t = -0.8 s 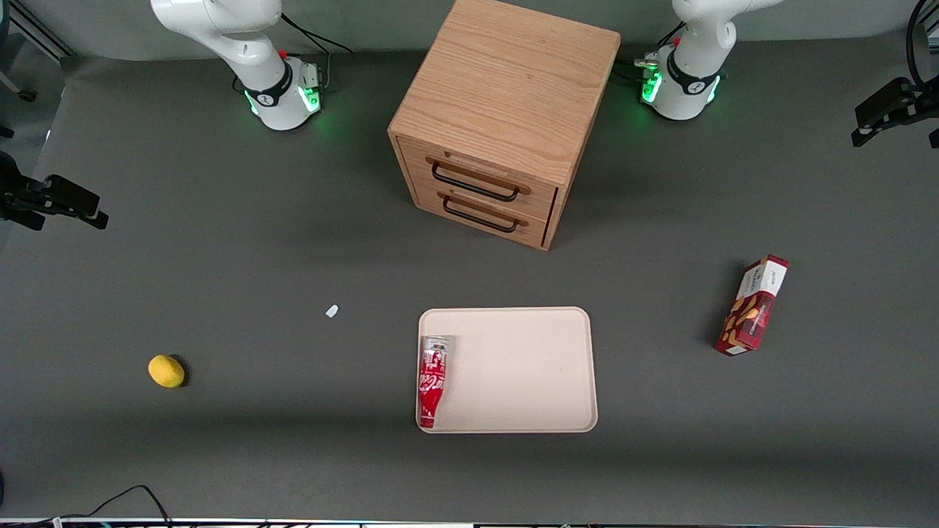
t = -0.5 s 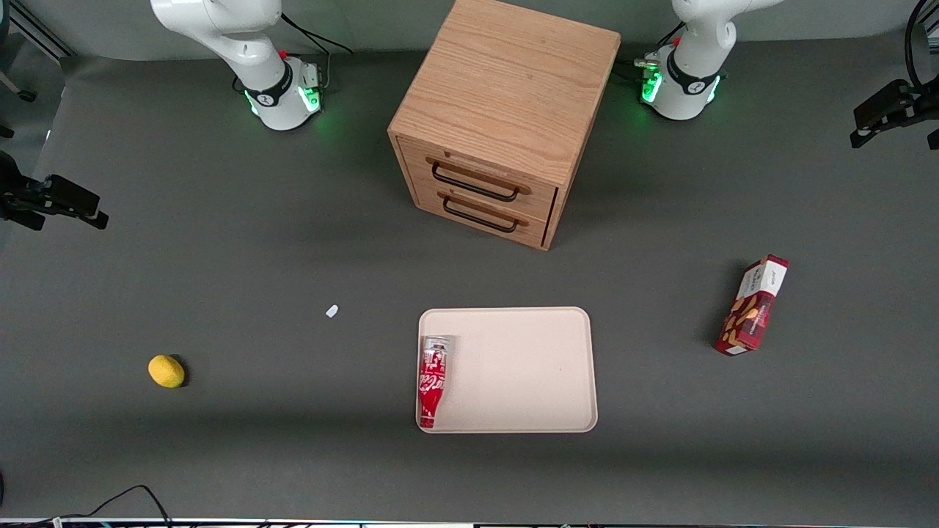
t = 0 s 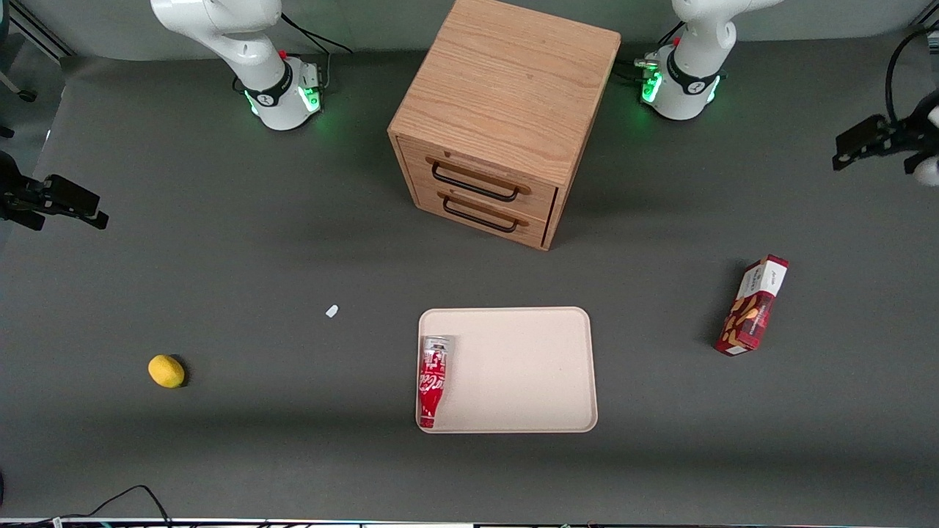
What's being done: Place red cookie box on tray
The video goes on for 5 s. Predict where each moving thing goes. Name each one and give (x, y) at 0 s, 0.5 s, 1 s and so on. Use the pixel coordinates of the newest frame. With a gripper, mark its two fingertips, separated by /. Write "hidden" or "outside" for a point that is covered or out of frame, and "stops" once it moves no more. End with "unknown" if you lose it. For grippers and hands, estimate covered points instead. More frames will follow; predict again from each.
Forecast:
red cookie box: (753, 305) (753, 305) (753, 305) (753, 305) (753, 305) (753, 305) (764, 303) (798, 291) (785, 268) (689, 303) (608, 343)
gripper: (836, 165)/(903, 168) (813, 237)/(873, 250) (768, 288)/(816, 307) (740, 294)/(781, 313) (737, 300)/(775, 319) (745, 308)/(755, 313) (750, 307)/(758, 311) (791, 297)/(799, 300) (789, 270)/(799, 272) (685, 298)/(694, 298) (583, 357)/(591, 357)

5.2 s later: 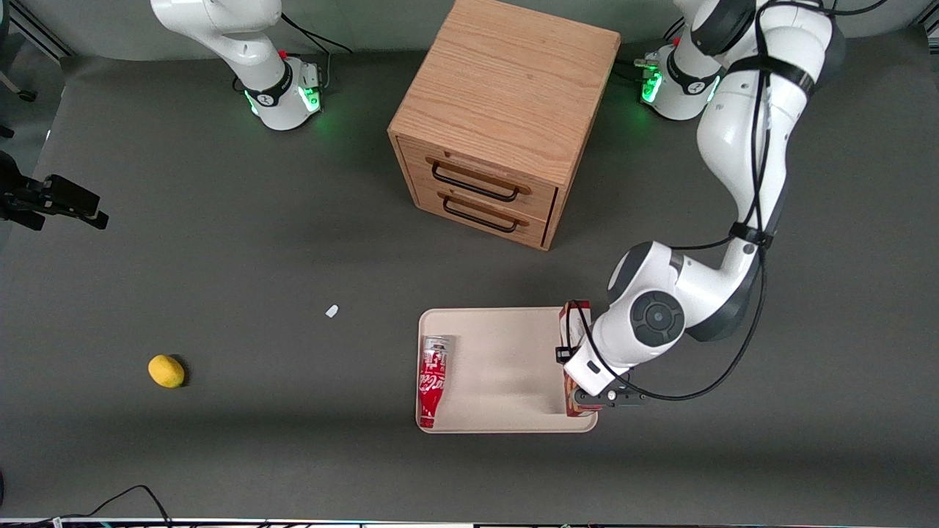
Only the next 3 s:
gripper: (574, 363)/(581, 363) (575, 363)/(582, 363) (570, 371)/(590, 370) (560, 371)/(601, 371) (564, 374)/(607, 373) (637, 346)/(687, 337) (794, 263)/(855, 255)

